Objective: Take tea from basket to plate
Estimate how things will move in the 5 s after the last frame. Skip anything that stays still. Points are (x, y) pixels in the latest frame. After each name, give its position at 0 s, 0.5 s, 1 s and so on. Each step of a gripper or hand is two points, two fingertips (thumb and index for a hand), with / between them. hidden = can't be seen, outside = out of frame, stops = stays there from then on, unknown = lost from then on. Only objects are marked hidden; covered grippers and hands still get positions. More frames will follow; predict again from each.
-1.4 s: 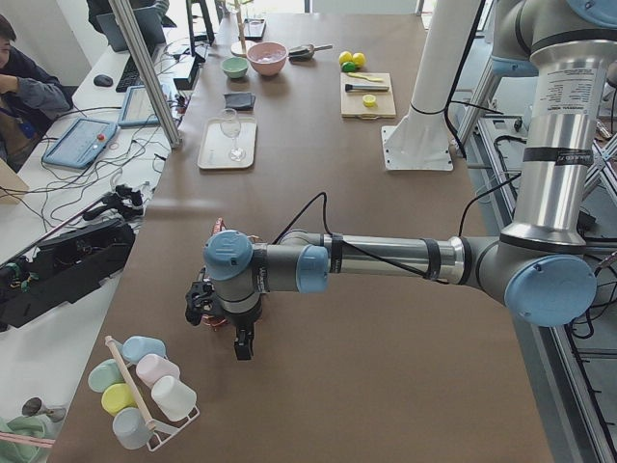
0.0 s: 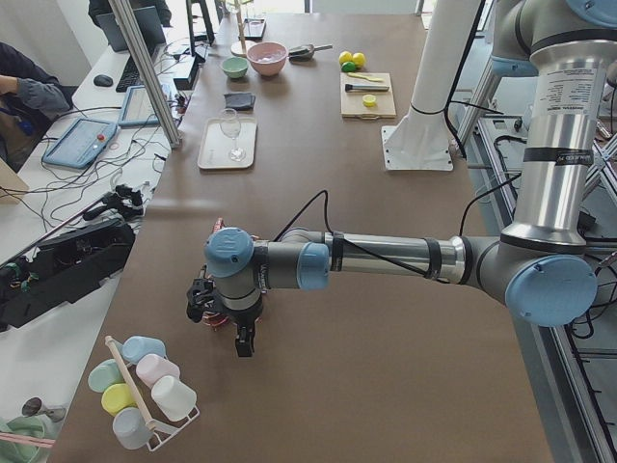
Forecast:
robot's left gripper: (250, 351)/(254, 315) (252, 351)/(256, 314) (253, 348)/(257, 312) (248, 335)/(256, 300) (240, 330)/(263, 301) (221, 323)/(257, 308) (208, 295)/(247, 289) (210, 274)/(247, 269) (202, 255)/(239, 254) (197, 247)/(234, 246) (201, 242)/(235, 242)

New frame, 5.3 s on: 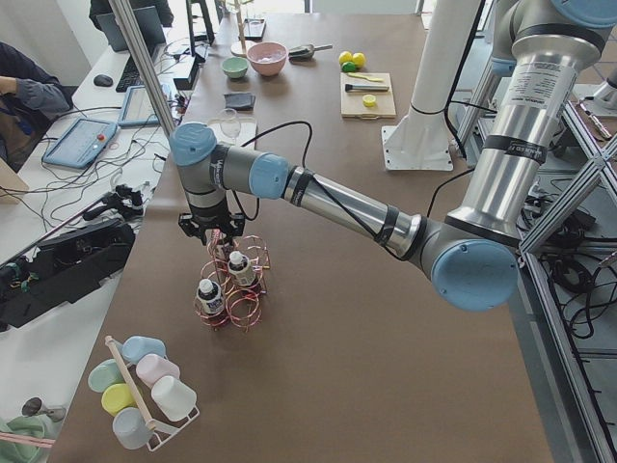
copper wire basket: (233, 284) (233, 280) (232, 276) (237, 250) (243, 221) (253, 197) (264, 172) (276, 150) (293, 140) (309, 133) (323, 136)
white-capped tea bottle: (224, 253) (222, 248) (220, 244) (224, 221) (229, 194) (238, 170) (248, 146) (258, 125) (276, 115) (292, 109) (308, 113)
white-capped tea bottle: (211, 300) (211, 297) (210, 294) (215, 267) (223, 236) (235, 210) (248, 185) (261, 162) (279, 150) (295, 142) (308, 143)
white-capped tea bottle: (243, 273) (242, 269) (242, 266) (246, 241) (253, 213) (263, 188) (274, 163) (286, 141) (302, 130) (318, 123) (331, 125)
robot's left gripper: (206, 243)/(231, 243) (211, 245)/(219, 245) (206, 234)/(215, 234) (204, 207)/(212, 208) (218, 173)/(226, 174) (231, 142)/(238, 142) (246, 116)/(253, 117) (268, 96)/(274, 96) (287, 85)/(293, 85) (306, 84)/(311, 84) (315, 88)/(321, 88)
robot's right gripper: (303, 1)/outside (303, 1)/outside (303, 1)/outside (303, 1)/outside (299, 1)/outside (291, 8)/(289, 2) (284, 16)/(280, 11) (274, 24)/(269, 20) (273, 42)/(265, 37) (268, 46)/(259, 40) (275, 54)/(262, 49)

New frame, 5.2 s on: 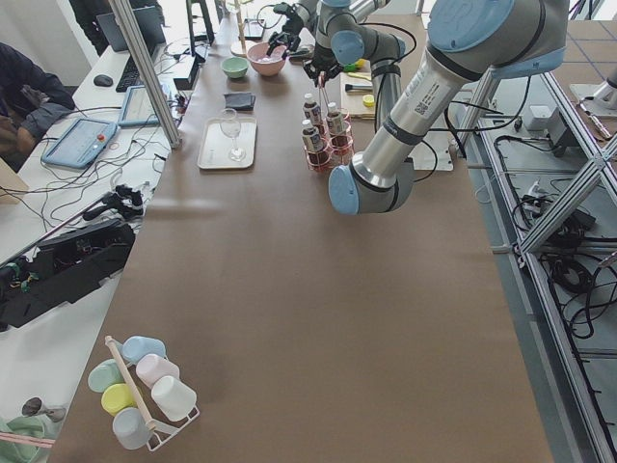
black and white five-fingered robot hand: (283, 58)/(268, 54) (289, 62)/(274, 60) (295, 67)/(280, 66) (302, 75)/(288, 74) (310, 83)/(295, 82) (311, 88)/(296, 86) (310, 92)/(293, 89) (309, 94)/(291, 91) (309, 96)/(291, 93) stops
robot's right gripper: (282, 60)/(268, 56) (292, 65)/(276, 63) (298, 71)/(279, 69) (304, 79)/(288, 77) (313, 86)/(298, 85) (313, 90)/(297, 88) (309, 94)/(292, 91) (308, 95)/(291, 92) (307, 98)/(291, 95) stops

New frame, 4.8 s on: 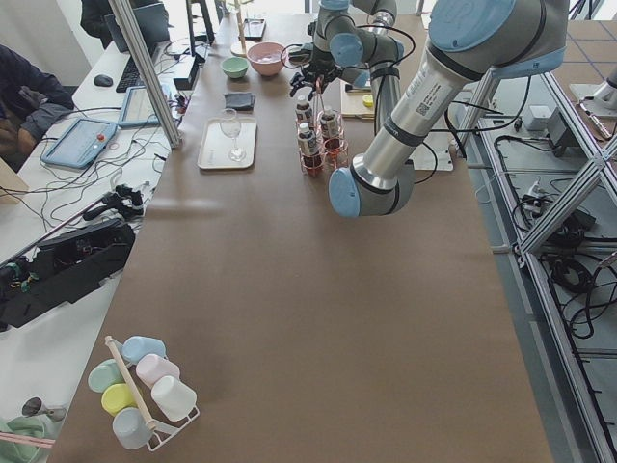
copper wire basket: (321, 140) (321, 140) (321, 140) (321, 140) (320, 139) (318, 138) (317, 138) (317, 137) (316, 136) (308, 141) (293, 151)
white-capped tea bottle: (305, 118) (305, 118) (304, 117) (304, 117) (299, 108) (294, 100) (286, 91) (269, 79) (252, 68) (237, 69) (225, 80)
white-capped tea bottle: (308, 149) (308, 149) (309, 149) (309, 149) (308, 149) (306, 149) (305, 148) (304, 148) (304, 148) (295, 153) (278, 164)
white-capped tea bottle: (330, 130) (330, 130) (330, 130) (330, 130) (328, 130) (326, 130) (325, 130) (325, 129) (325, 129) (317, 134) (302, 144)
black and white five-fingered robot hand: (308, 98)/(291, 95) (307, 99)/(294, 97) (305, 99)/(295, 98) (304, 97)/(295, 96) (298, 86)/(289, 85) (292, 75)/(284, 74) (284, 64)/(275, 63) (267, 53)/(258, 52) (251, 43)/(240, 41) (236, 44)/(226, 42) (224, 55)/(213, 53)
robot's left gripper: (314, 91)/(319, 91) (314, 93)/(320, 93) (314, 93)/(320, 93) (314, 93)/(320, 93) (314, 92)/(320, 92) (314, 92)/(320, 92) (314, 92)/(320, 92) (314, 92)/(320, 92) (314, 93)/(319, 93) (305, 92)/(311, 92) (286, 100)/(293, 101)
robot's right gripper: (308, 101)/(291, 97) (307, 102)/(293, 99) (302, 102)/(294, 100) (300, 100)/(294, 99) (299, 93)/(293, 92) (291, 80)/(284, 78) (283, 66)/(277, 64) (269, 47)/(262, 45) (248, 40)/(242, 37) (218, 42)/(214, 38) (210, 55)/(207, 52)

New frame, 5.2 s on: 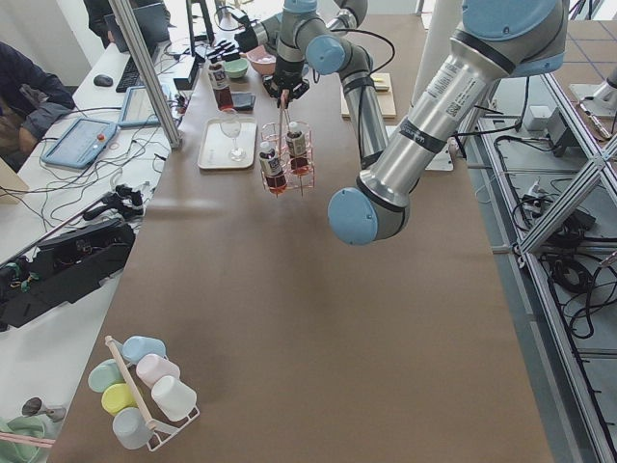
copper wire basket: (287, 155) (271, 182) (256, 209) (252, 234) (247, 259) (246, 282) (243, 292) (238, 294) (233, 296) stops
white-capped tea bottle: (220, 85) (222, 91) (225, 97) hidden hidden (230, 107) stops
white-capped tea bottle: (272, 168) (254, 196) (237, 224) (230, 251) (223, 278) (220, 303) (217, 314) (212, 315) (208, 317) stops
white-capped tea bottle: (297, 148) (282, 174) (268, 201) (263, 226) (258, 251) (256, 273) (254, 284) (250, 286) (245, 288) stops
black and white five-fingered robot hand: (219, 60)/(208, 58) (222, 68)/(212, 66) (226, 77)/(215, 75) (228, 80)/(218, 79) (231, 84)/(220, 82) (231, 86)/(221, 84) (232, 86)/(222, 84) (233, 87)/(222, 83) (234, 87)/(223, 82) (236, 87)/(223, 79) (240, 82)/(227, 72)
robot's left gripper: (279, 108)/(285, 108) (262, 133)/(269, 134) (239, 161)/(247, 162) (224, 191)/(232, 191) (222, 219)/(231, 220) (224, 244)/(232, 244) (216, 259)/(224, 259) (207, 261)/(216, 262) (208, 260)/(217, 261) (196, 257)/(230, 259) (196, 267)/(235, 267)
robot's right gripper: (211, 61)/(208, 58) (209, 70)/(206, 67) (217, 81)/(214, 78) (220, 84)/(217, 81) (222, 87)/(219, 84) (223, 88)/(220, 84) (224, 88)/(221, 84) (225, 88)/(222, 84) (227, 88)/(222, 83) (232, 89)/(223, 79) (233, 85)/(224, 75)

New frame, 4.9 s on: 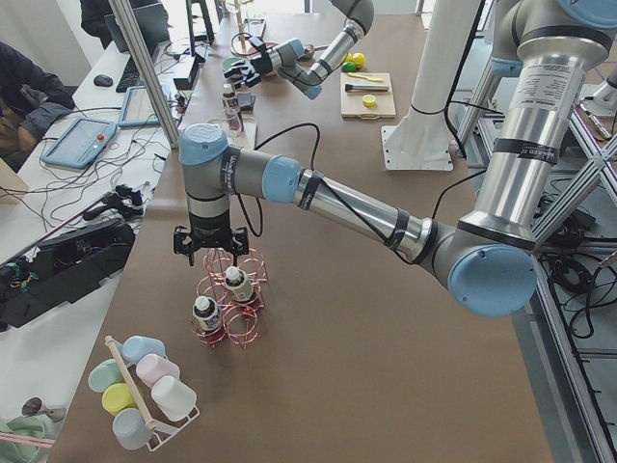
black and white five-fingered robot hand: (238, 86)/(225, 75) (248, 60)/(237, 55) (259, 34)/(250, 34) (269, 9)/(262, 14) outside outside outside outside outside outside outside
robot's left gripper: (194, 263)/(234, 264) (207, 294)/(245, 281) (229, 315)/(256, 286) (252, 322)/(263, 287) (259, 332)/(264, 295) (264, 339)/(266, 302) (261, 338)/(263, 302) (258, 341)/(262, 305) stops
robot's right gripper: (234, 87)/(225, 76) (229, 63)/(219, 53) (245, 29)/(234, 19) (261, 15)/(253, 6) (268, 3)/outside (283, 4)/outside (298, 11)/(299, 4) (301, 13)/(303, 5) (304, 15)/(305, 7) stops

